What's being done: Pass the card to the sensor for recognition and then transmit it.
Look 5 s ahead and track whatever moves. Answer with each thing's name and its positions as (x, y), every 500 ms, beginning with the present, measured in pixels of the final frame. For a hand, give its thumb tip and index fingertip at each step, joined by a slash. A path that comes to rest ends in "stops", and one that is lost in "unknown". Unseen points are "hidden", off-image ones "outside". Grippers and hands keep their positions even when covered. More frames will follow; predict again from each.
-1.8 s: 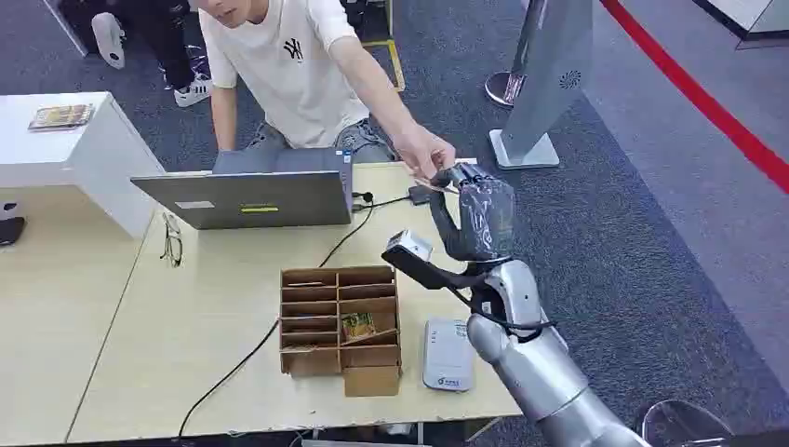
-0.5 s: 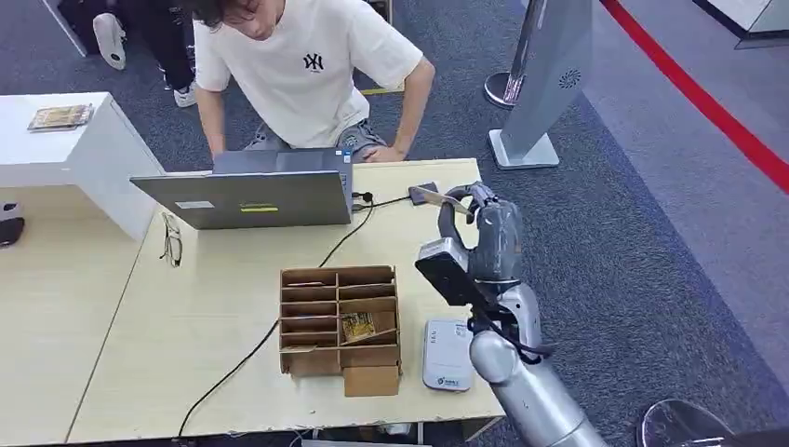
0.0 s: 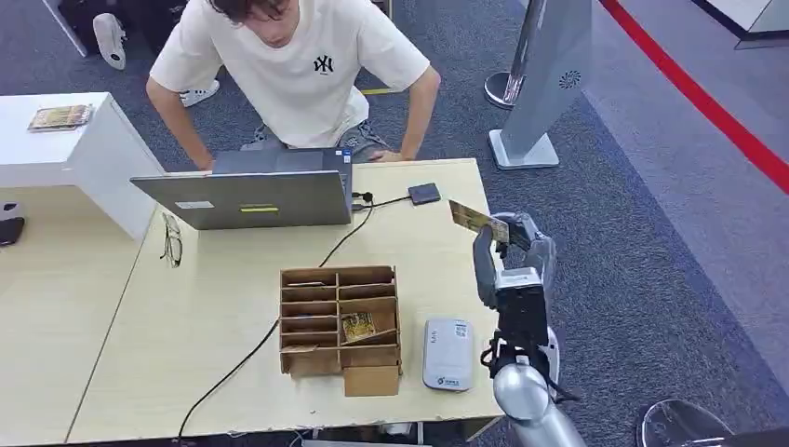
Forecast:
yellow printed card: (478, 221) (490, 260) (489, 290) (470, 309) (451, 327) (452, 336) (454, 342) stops
robot hand: (486, 228)/(497, 219) (497, 268)/(508, 258) (495, 298)/(508, 289) (476, 316)/(491, 307) (457, 334)/(474, 325) (458, 342)/(475, 333) (460, 347)/(474, 337) stops
human hand on the left: (224, 172)/(219, 184) (221, 175)/(214, 186) (218, 178)/(210, 189) (216, 180)/(208, 191) stops
human hand on the right: (374, 156)/(371, 165) (377, 157)/(375, 167) (382, 158)/(380, 168) (389, 159)/(387, 169) (396, 159)/(394, 170) (401, 161)/(402, 172) (403, 163)/(407, 174) stops

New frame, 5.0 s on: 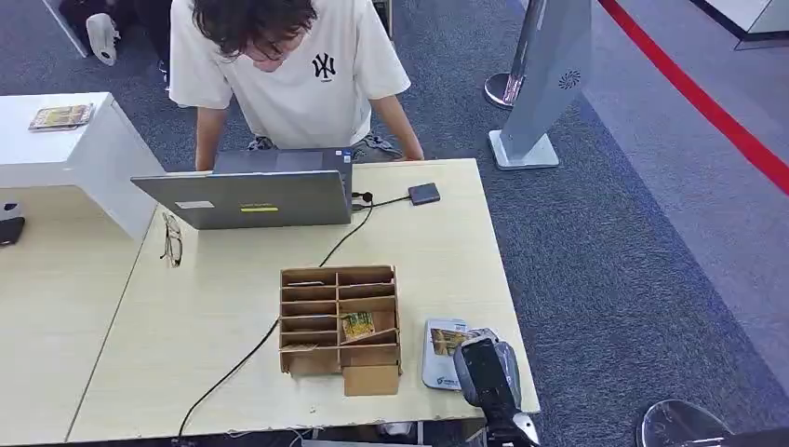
yellow printed card: (455, 343) (449, 337) (451, 319) (452, 335) (459, 341) (454, 341) (449, 341) (444, 341) (446, 337) stops
robot hand: (460, 349)/(471, 336) (454, 345)/(467, 331) (460, 326)/(471, 314) (465, 340)/(470, 322) (470, 347)/(472, 326) (464, 347)/(465, 324) (457, 346)/(458, 323) (451, 346)/(451, 321) (452, 341)/(452, 317) (452, 337)/(452, 314) (450, 335)/(451, 312)
human hand on the left: (215, 183)/(206, 194) (215, 183)/(206, 194) (223, 165)/(199, 169) (243, 165)/(232, 178) (234, 173)/(226, 185) stops
human hand on the right: (404, 164)/(408, 174) (404, 164)/(408, 174) (383, 159)/(394, 170) (393, 116)/(406, 131) (376, 177)/(382, 189) (407, 181)/(421, 192) (438, 185)/(460, 196) (469, 189)/(499, 199) stops

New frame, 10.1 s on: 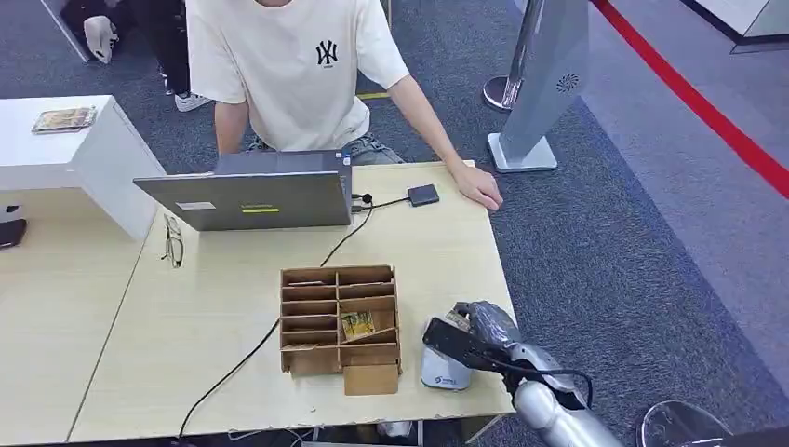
yellow printed card: (450, 326) (464, 314) (477, 285) (452, 264) (438, 240) (426, 217) (418, 192) (426, 169) (432, 157) stops
robot hand: (455, 330)/(457, 309) (473, 316)/(476, 297) (485, 290)/(488, 273) (461, 268)/(464, 253) (445, 253)/(446, 224) (431, 239)/(431, 191) (414, 234)/(419, 167) (391, 267)/(411, 185) (374, 308)/(388, 244) (379, 312)/(385, 271) (384, 310)/(386, 288)
human hand on the right: (465, 193)/(494, 207) (465, 191)/(496, 206) (467, 193)/(496, 207) (473, 203)/(495, 208) (450, 205)/(472, 209) (418, 205)/(445, 210) (396, 200)/(425, 202) (411, 175)/(435, 170) (418, 160)/(441, 163) (421, 160)/(441, 159) (422, 159)/(439, 156)

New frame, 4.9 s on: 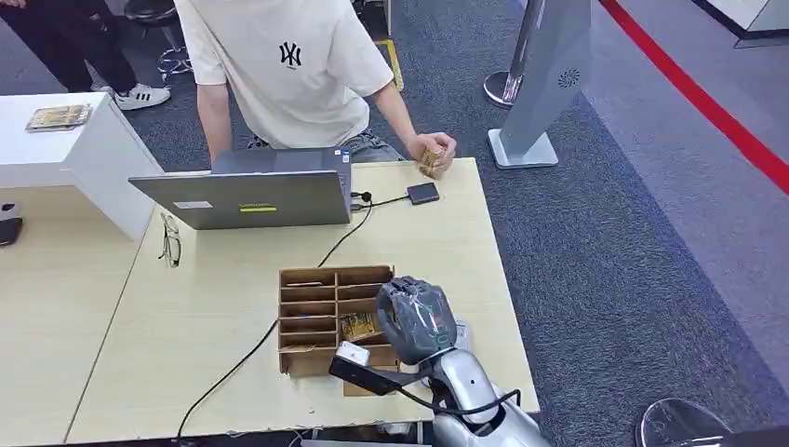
yellow printed card: (430, 161) (425, 165) (415, 168) (415, 169) (414, 169) (415, 169) (418, 165) (417, 159) (416, 153) (397, 146) (367, 140)
robot hand: (382, 315)/(383, 293) (393, 289)/(396, 270) (385, 285)/(386, 263) (382, 279)/(380, 260) (380, 274)/(378, 259) (380, 274)/(379, 261) (379, 277)/(377, 261) (378, 278)/(376, 262) (378, 280)/(375, 263) (380, 271)/(378, 255) (385, 254)/(383, 242)
human hand on the right: (423, 159)/(440, 156) (418, 158)/(435, 158) (409, 163)/(423, 162) (409, 165)/(421, 163) (407, 168)/(419, 164) (408, 169)/(420, 164) (410, 167)/(423, 161) (410, 162)/(422, 154) (409, 156)/(422, 148) (392, 148)/(406, 144) (364, 138)/(381, 141)

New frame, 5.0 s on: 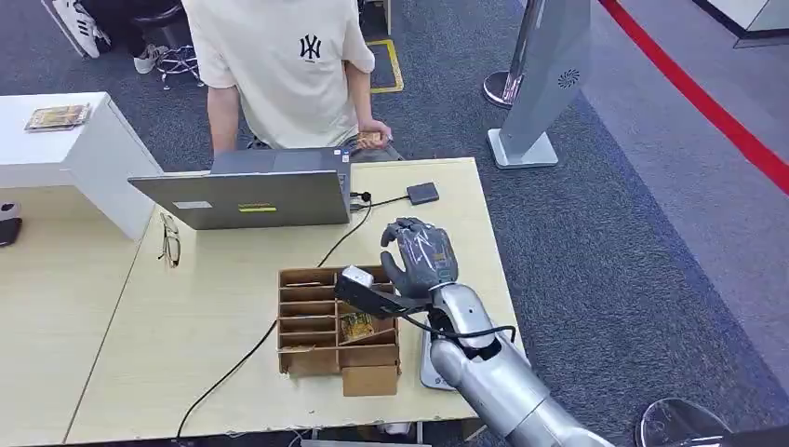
yellow printed card: (367, 140) (354, 138) hidden hidden (308, 135) (306, 131) (312, 136) (323, 141) hidden hidden hidden
yellow printed card: (365, 286) (365, 286) (365, 286) (365, 286) (364, 286) (368, 283) (375, 274) (379, 262) (386, 249) (394, 236) (408, 202)
robot hand: (385, 254)/(383, 242) (388, 253)/(387, 220) (369, 293)/(364, 247) (366, 294)/(361, 268) (366, 294)/(362, 279) (371, 289)/(368, 275) (376, 280)/(375, 266) (384, 266)/(386, 252) (397, 253)/(399, 239) (410, 239)/(412, 226) (423, 205)/(426, 191)
human hand on the left: (238, 170)/(228, 183) (237, 144)/(218, 147) (303, 133)/(303, 148) (301, 136)/(297, 149) (298, 135)/(294, 147) (294, 132)/(294, 144) (295, 135)/(292, 147) (299, 138)/(293, 149) (301, 139)/(294, 149) (302, 141)/(296, 150) (286, 148)/(279, 159)
human hand on the right: (364, 138)/(381, 141) (349, 136)/(362, 143) (312, 115)/(302, 133) (314, 125)/(311, 138) (316, 128)/(316, 138) (315, 123)/(312, 132) (317, 124)/(315, 133) (322, 129)/(323, 138) (319, 132)/(318, 141) (316, 134)/(314, 144) (341, 134)/(350, 146)

